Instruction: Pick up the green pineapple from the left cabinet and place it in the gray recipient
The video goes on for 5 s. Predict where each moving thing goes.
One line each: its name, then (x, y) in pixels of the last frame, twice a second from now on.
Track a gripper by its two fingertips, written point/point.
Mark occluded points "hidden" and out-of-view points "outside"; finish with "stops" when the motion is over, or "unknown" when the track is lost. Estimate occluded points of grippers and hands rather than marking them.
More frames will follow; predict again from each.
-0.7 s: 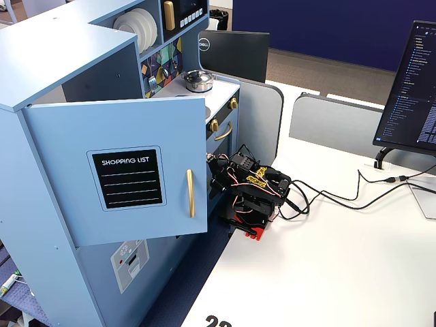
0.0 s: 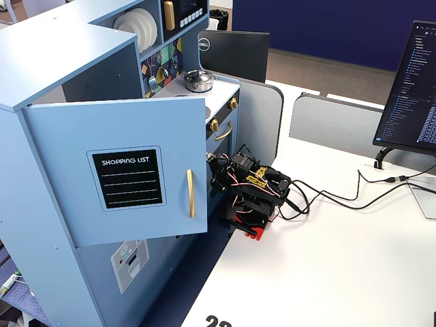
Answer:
black robot gripper: (204, 204)/(202, 205) (190, 187)/(188, 189) (176, 170)/(174, 173) (164, 165)/(160, 175) (152, 164)/(146, 179) (141, 166)/(133, 183) (132, 170)/(125, 184) (126, 173)/(121, 184) (157, 170)/(152, 181) (161, 117)/(155, 127) (155, 100)/(149, 109)

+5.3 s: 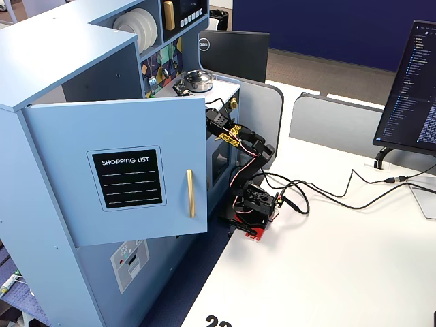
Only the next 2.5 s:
black robot gripper: (155, 117)/(150, 127) (157, 116)/(149, 131) (169, 115)/(162, 128) (191, 176)/(187, 184) (190, 200)/(188, 203) (201, 203)/(200, 204)

